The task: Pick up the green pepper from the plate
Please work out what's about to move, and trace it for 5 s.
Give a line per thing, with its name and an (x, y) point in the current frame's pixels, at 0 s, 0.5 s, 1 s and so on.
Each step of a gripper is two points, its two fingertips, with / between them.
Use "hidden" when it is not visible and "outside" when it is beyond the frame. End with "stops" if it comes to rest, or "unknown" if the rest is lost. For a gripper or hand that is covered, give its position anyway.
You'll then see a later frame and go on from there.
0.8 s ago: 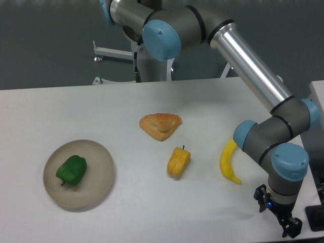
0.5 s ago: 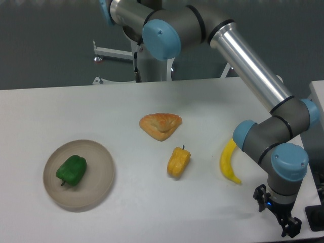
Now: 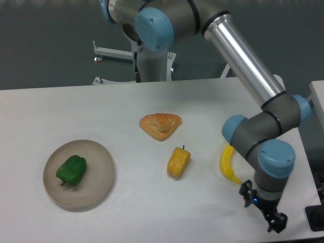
green pepper: (71, 170) (71, 170) (71, 170) (71, 170) (71, 170) (71, 170) (71, 170) (71, 170) (93, 168) (143, 162) (173, 158)
gripper: (272, 230)/(249, 206) (231, 204)/(206, 186) (182, 183)/(155, 173) (129, 169)/(102, 161) (96, 165)/(69, 156) (88, 168)/(63, 158) (87, 169)/(62, 159) (78, 168)/(70, 164) (89, 166)/(82, 163) (154, 158)/(147, 154) (194, 155)/(188, 150)

